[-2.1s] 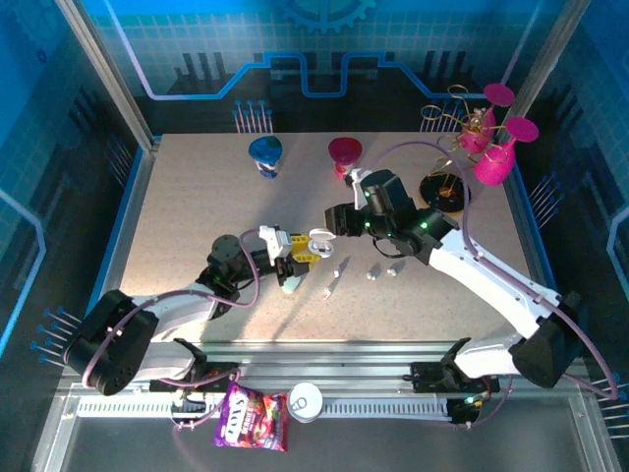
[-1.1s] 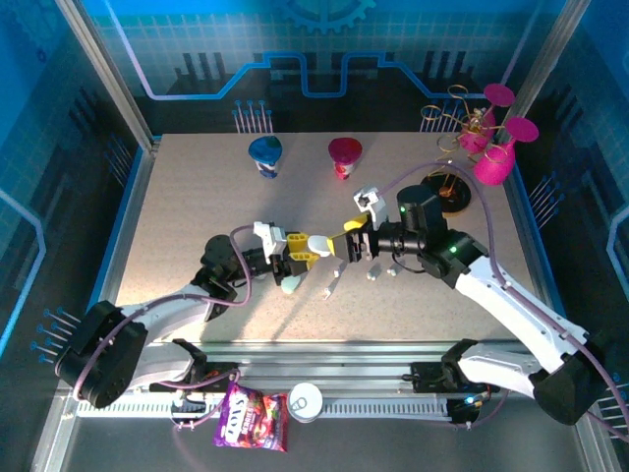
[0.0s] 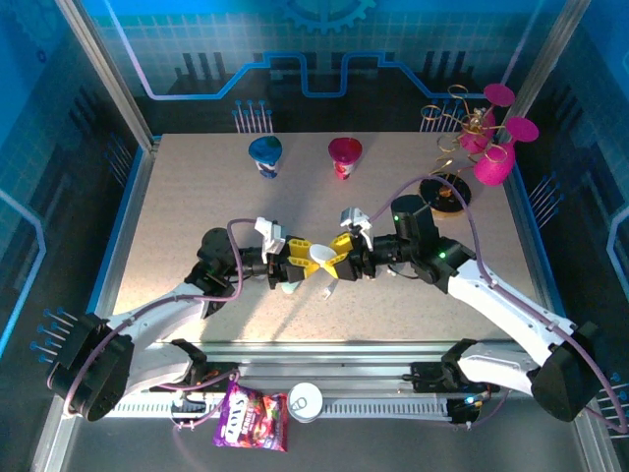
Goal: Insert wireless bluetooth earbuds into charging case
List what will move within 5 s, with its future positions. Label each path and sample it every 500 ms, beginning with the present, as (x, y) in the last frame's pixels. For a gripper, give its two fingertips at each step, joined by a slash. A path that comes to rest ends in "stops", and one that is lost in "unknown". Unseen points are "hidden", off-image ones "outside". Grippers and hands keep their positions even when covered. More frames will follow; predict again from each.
white earbud charging case: (323, 256) (325, 245) (332, 231) hidden (329, 210) stops
mint green earbud charging case: (291, 283) hidden hidden hidden hidden hidden hidden hidden (307, 263) (314, 262) (324, 261)
robot's left gripper: (318, 251)/(319, 262) (313, 234)/(319, 270) (289, 238)/(308, 268) (282, 241)/(304, 269) (279, 244)/(302, 269) (282, 259)/(305, 276) (280, 272)/(298, 282) (284, 278)/(295, 284) (295, 264)/(305, 272) (320, 260)/(326, 272) (326, 265)/(331, 277)
robot's right gripper: (325, 263)/(328, 252) (327, 252)/(332, 245) (334, 236)/(342, 233) (326, 215)/(336, 213) (330, 221)/(354, 214) (359, 232)/(383, 226) (360, 238)/(384, 233) (359, 237)/(384, 233) (361, 240)/(381, 242) (340, 255)/(351, 264) (331, 262)/(337, 267)

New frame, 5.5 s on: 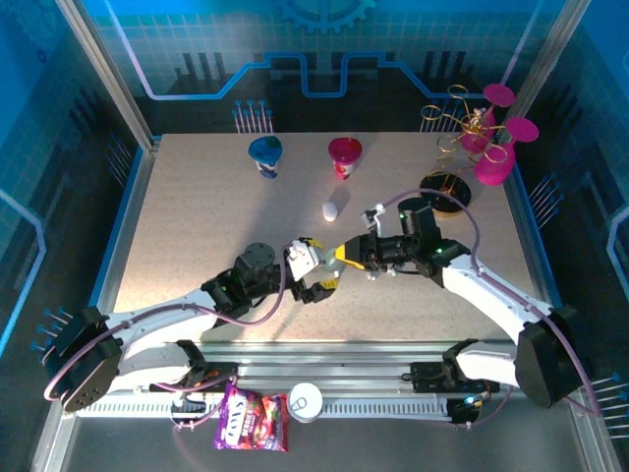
mint green earbud charging case: (334, 261) (338, 239) (340, 235) (341, 235) (342, 235) (343, 236) (341, 241) (337, 249) (333, 256) stops
robot's left gripper: (325, 248)/(338, 279) (330, 236)/(345, 262) (335, 228)/(346, 248) (337, 229)/(347, 248) (341, 231)/(348, 245) (342, 233)/(349, 246) (343, 234)/(349, 246) (334, 233)/(339, 245) (332, 253)/(333, 265) stops
robot's right gripper: (337, 255)/(340, 258) (347, 231)/(346, 236) (349, 231)/(348, 235) (350, 230)/(349, 235) (351, 230)/(349, 235) (352, 231)/(350, 237) (351, 231)/(350, 237) (359, 228)/(360, 237) (342, 262)/(356, 237) (333, 264)/(347, 241) (342, 247)/(359, 230)

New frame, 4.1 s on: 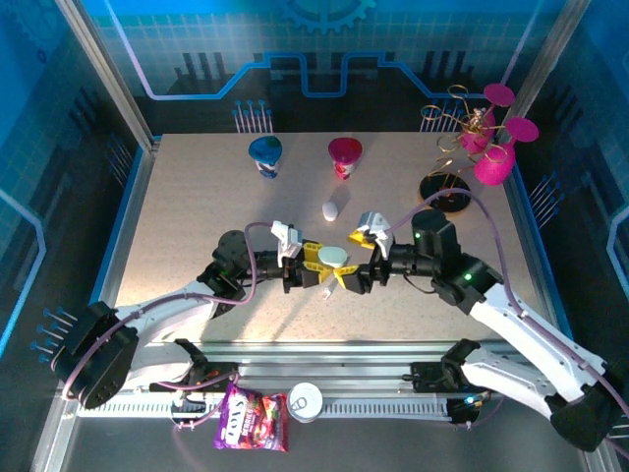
robot's right gripper: (336, 268)/(349, 241) (334, 262)/(349, 240) (343, 244)/(361, 229) (352, 247)/(371, 224) (384, 246)/(408, 249) (382, 267)/(401, 272) (371, 261)/(386, 260) (368, 268)/(376, 267) (366, 272)/(374, 270) (367, 276)/(374, 275) (366, 271)/(371, 271)

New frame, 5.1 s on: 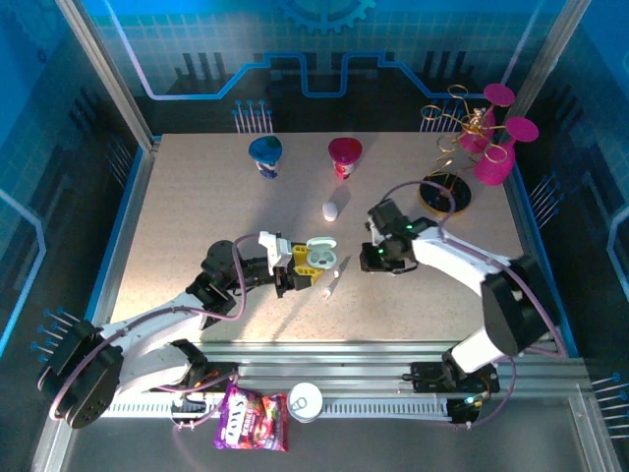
mint green earbud charging case: (321, 254) (322, 253) (322, 252) (326, 246) (331, 237) (334, 231) stops
white wireless earbud: hidden hidden (359, 254) (357, 248) (350, 238) hidden hidden hidden hidden hidden hidden
robot's left gripper: (321, 255)/(323, 267) (322, 253)/(325, 266) (323, 253)/(325, 265) (324, 249)/(327, 261) (329, 238)/(335, 249) (336, 232)/(342, 243) stops
robot's right gripper: (366, 266)/(371, 266) (361, 251)/(364, 255) (358, 246)/(359, 249) (358, 238)/(358, 242) (352, 225)/(352, 226) (335, 233)/(337, 233) (329, 232)/(331, 233) (329, 231)/(332, 231) (328, 231)/(332, 231) (330, 231)/(335, 231) (330, 228)/(341, 228)

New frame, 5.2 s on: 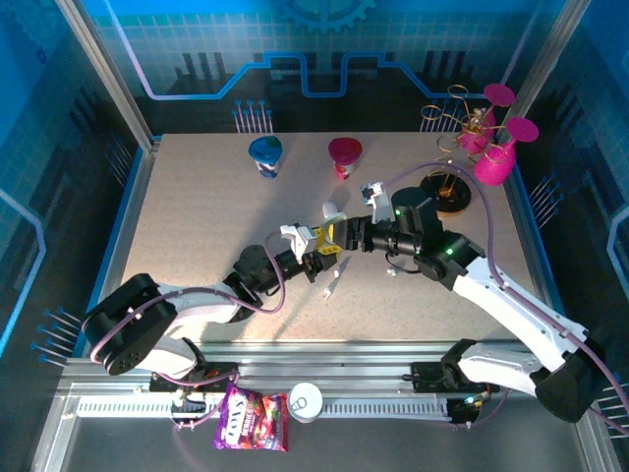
mint green earbud charging case: (335, 230) (335, 236) (335, 241) (335, 246) (335, 246) (335, 247) (335, 247) (332, 249) (328, 253) stops
white wireless earbud: hidden hidden hidden (329, 252) (329, 252) (329, 253) (329, 253) (326, 255) (322, 259) stops
robot's left gripper: (336, 233)/(343, 243) (336, 237)/(342, 248) (336, 243)/(340, 255) (334, 246)/(338, 258) (333, 247)/(337, 259) (333, 247)/(337, 259) (333, 247)/(337, 259) (333, 248)/(337, 261) (324, 253)/(328, 266) stops
robot's right gripper: (331, 227)/(345, 227) (364, 230)/(378, 229) (395, 248)/(412, 254) (389, 267)/(403, 271) (385, 272)/(398, 275) (376, 274)/(388, 278) (368, 270)/(380, 273) (379, 251)/(389, 251) (376, 258)/(383, 256) (379, 264)/(387, 261) (379, 268)/(385, 266)

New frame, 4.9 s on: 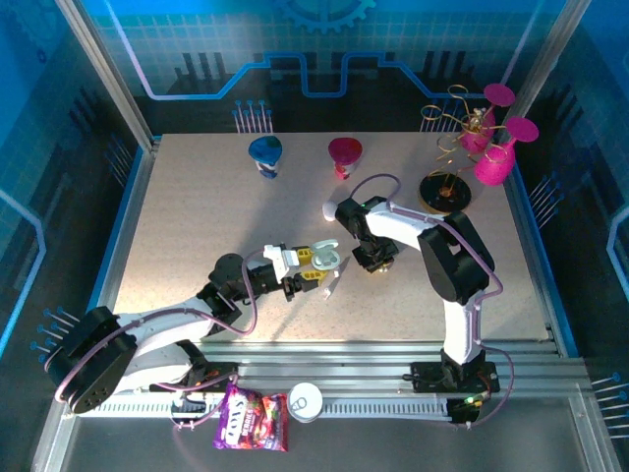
white wireless earbud: (383, 267) (383, 267) hidden hidden (334, 253) (334, 252) (333, 251) (335, 251) (336, 252) hidden hidden
robot's left gripper: (324, 255)/(328, 268) (324, 255)/(328, 268) (324, 252)/(328, 264) (328, 251)/(332, 262) (328, 251)/(332, 262) (328, 249)/(331, 261) (328, 248)/(331, 260) (330, 251)/(333, 263) (330, 249)/(333, 261) (330, 248)/(334, 260) (328, 243)/(331, 255)
robot's right gripper: (379, 268)/(385, 266) (380, 266)/(384, 265) (367, 245)/(371, 245) (337, 244)/(339, 243) (335, 246)/(337, 245) (336, 247)/(338, 246) (335, 245)/(344, 241) (338, 219)/(353, 219) (341, 238)/(356, 237) (338, 250)/(346, 259) (336, 246)/(338, 249)

